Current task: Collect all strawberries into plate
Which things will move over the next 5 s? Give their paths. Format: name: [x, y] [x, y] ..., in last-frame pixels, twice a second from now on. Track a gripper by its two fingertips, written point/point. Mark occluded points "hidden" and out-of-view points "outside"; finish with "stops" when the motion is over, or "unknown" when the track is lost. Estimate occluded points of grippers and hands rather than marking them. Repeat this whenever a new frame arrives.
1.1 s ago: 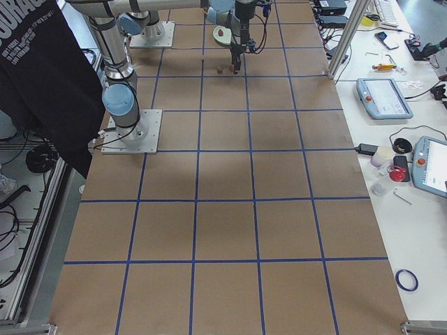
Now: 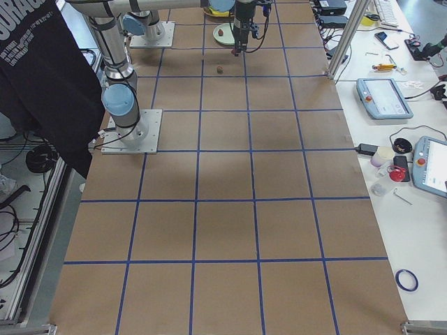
small red strawberry: [235, 52] [231, 46] [227, 40] hidden hidden hidden hidden hidden hidden hidden hidden
small red strawberry: [219, 70] [219, 70] [219, 70] [219, 70] [219, 70] [219, 70] [219, 70] [221, 67] [222, 63] [223, 53] [224, 42]
robot's left gripper: [235, 51]/[236, 55] [229, 34]/[229, 38] [222, 33]/[222, 37] [225, 36]/[226, 47] [225, 57]/[228, 66] [220, 65]/[223, 74] [218, 66]/[221, 75] [218, 68]/[219, 73] [222, 62]/[223, 66] [229, 39]/[229, 43] [228, 27]/[229, 31]

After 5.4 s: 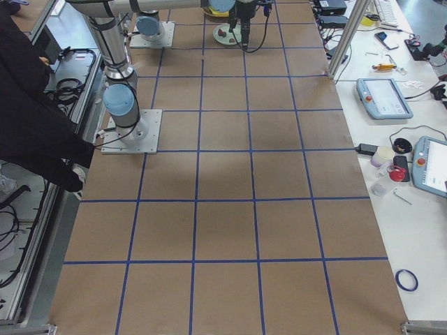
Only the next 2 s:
robot's left gripper: [228, 24]/[229, 31] [235, 8]/[236, 18] outside/[244, 3] outside/[247, 1] outside

